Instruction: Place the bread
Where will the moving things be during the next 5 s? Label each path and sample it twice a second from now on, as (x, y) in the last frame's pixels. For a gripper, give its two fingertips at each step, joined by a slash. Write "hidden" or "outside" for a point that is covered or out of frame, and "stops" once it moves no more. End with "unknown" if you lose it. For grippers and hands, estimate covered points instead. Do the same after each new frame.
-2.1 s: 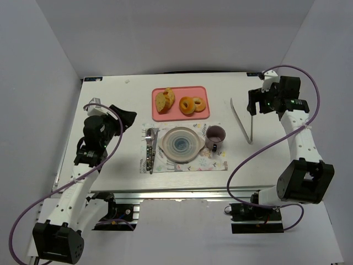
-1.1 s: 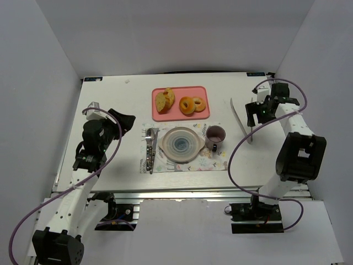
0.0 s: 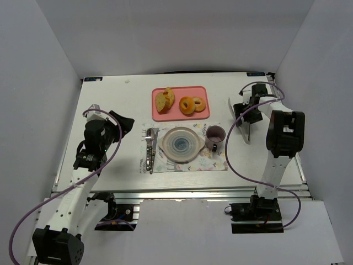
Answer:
metal tongs: (242, 121) (243, 116) (217, 92) (208, 94) (206, 102) (206, 106) (207, 109) (204, 108) (204, 132) (203, 133) (203, 116)
golden-orange bagel: (187, 105) (187, 105) (187, 105) (187, 105) (187, 106) (187, 106) (186, 106) (179, 103) (176, 133) (179, 144) (180, 144)
robot's left gripper: (123, 127)/(133, 119) (122, 128)/(132, 120) (120, 128)/(130, 120) (118, 129)/(127, 121) stops
robot's right gripper: (238, 125)/(251, 123) (243, 122)/(244, 122) (220, 98)/(227, 94) (210, 101)/(216, 96) (207, 108)/(214, 105) (207, 113)/(214, 109) (209, 113)/(211, 112) (206, 106)/(208, 105) (207, 143)/(208, 141) (206, 142)/(211, 137) (206, 112)/(213, 106)

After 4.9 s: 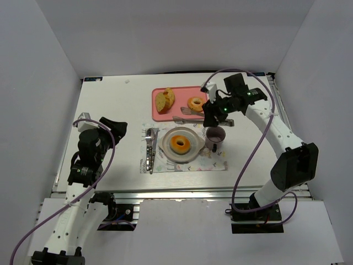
metal tongs: (201, 118) (207, 110) (209, 107) (211, 111) (209, 109) (204, 110) (202, 141) (202, 140) (202, 135) (201, 124) (234, 105)
pale sesame bagel: (197, 104) (197, 104) (196, 104) (195, 103) (193, 101) (182, 99) (178, 135) stops
robot's right gripper: (204, 125)/(209, 118) (209, 111)/(215, 105) (210, 112)/(215, 106) (212, 116)/(215, 112) (212, 114)/(213, 111) (208, 118)/(209, 116) (207, 145)/(208, 142) (206, 146)/(209, 140) (204, 140)/(207, 132) (201, 132)/(205, 125) (239, 100)/(243, 98)

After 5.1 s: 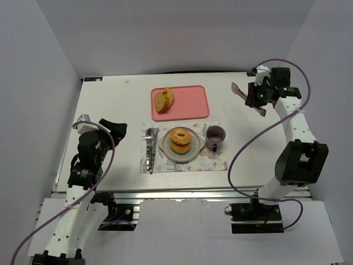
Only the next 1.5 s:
metal tongs: (248, 99) (252, 116) (250, 123) (248, 126)
robot's right gripper: (246, 103)/(249, 102) (249, 121)/(255, 121) (244, 130)/(256, 130) (249, 115)/(265, 112)

